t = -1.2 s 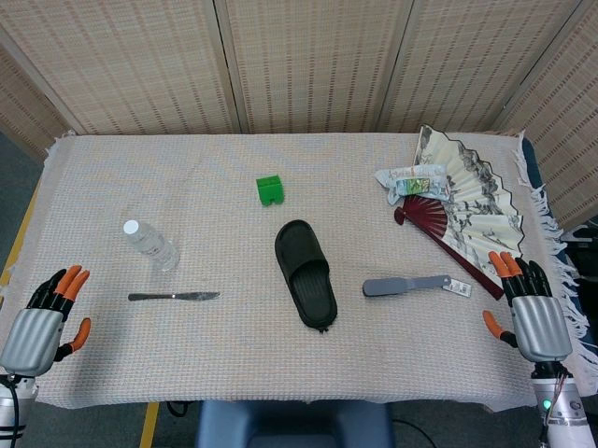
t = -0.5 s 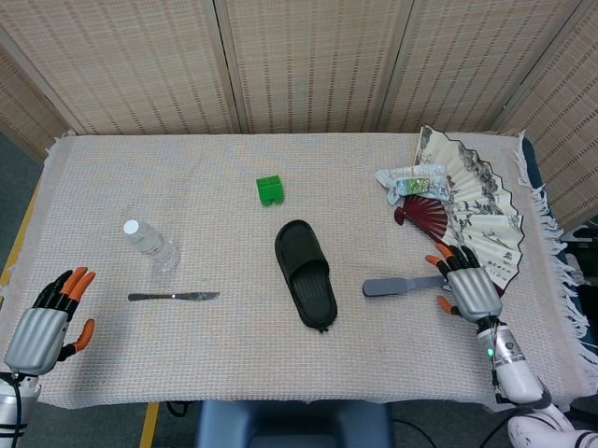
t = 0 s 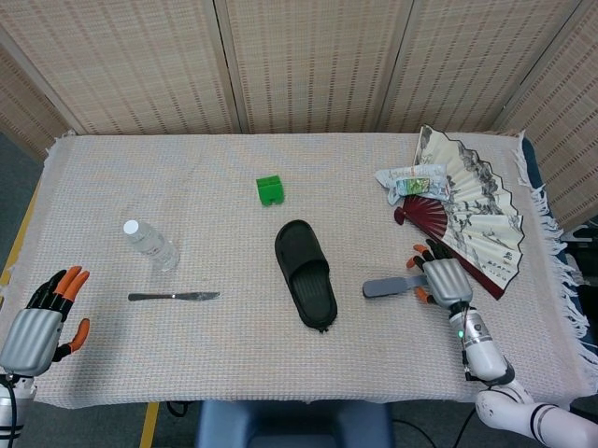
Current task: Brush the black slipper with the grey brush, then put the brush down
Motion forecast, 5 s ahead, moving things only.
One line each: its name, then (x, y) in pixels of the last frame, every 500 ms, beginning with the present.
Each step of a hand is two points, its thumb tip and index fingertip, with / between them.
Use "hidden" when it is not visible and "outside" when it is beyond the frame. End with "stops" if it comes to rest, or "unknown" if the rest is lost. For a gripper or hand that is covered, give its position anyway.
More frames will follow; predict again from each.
grey brush: (406, 286) (406, 285) (404, 283) (402, 278) (402, 264) (377, 248) (343, 243) (325, 243) (326, 244) (330, 245) (345, 250)
left hand: (86, 320)/(88, 273) (86, 320)/(88, 273) (82, 318)/(88, 273) (77, 316)/(88, 274) (78, 316)/(90, 274) (78, 315)/(89, 272) (74, 313)/(86, 270) (74, 313)/(85, 270) (75, 313)/(86, 270) (76, 314)/(87, 271) (79, 315)/(92, 273)
right hand: (416, 288)/(407, 266) (411, 288)/(406, 273) (408, 287)/(404, 276) (406, 282)/(402, 272) (408, 269)/(404, 259) (383, 252)/(378, 240) (348, 248)/(343, 236) (332, 246)/(326, 236) (332, 247)/(326, 235) (336, 248)/(329, 233) (354, 253)/(346, 237)

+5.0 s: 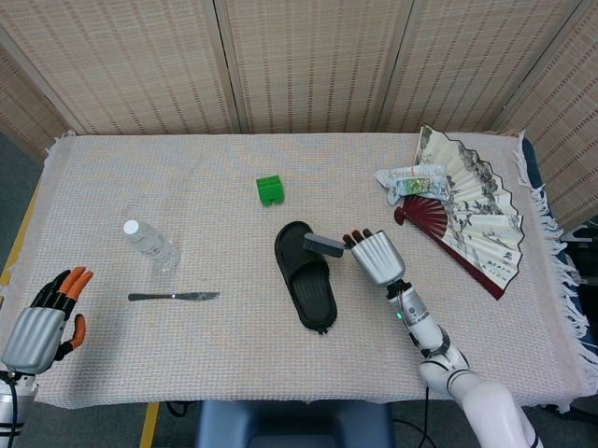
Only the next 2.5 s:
grey brush: (345, 250) (329, 247) (355, 257) (407, 281) (421, 285) (423, 286)
left hand: (79, 315)/(92, 273) (78, 313)/(89, 271) (83, 316)/(95, 273) (89, 318)/(103, 277) stops
right hand: (354, 253)/(346, 237) (335, 249)/(327, 235) (364, 260)/(356, 246) (415, 284)/(407, 270) (425, 289)/(412, 264) (447, 305)/(437, 260)

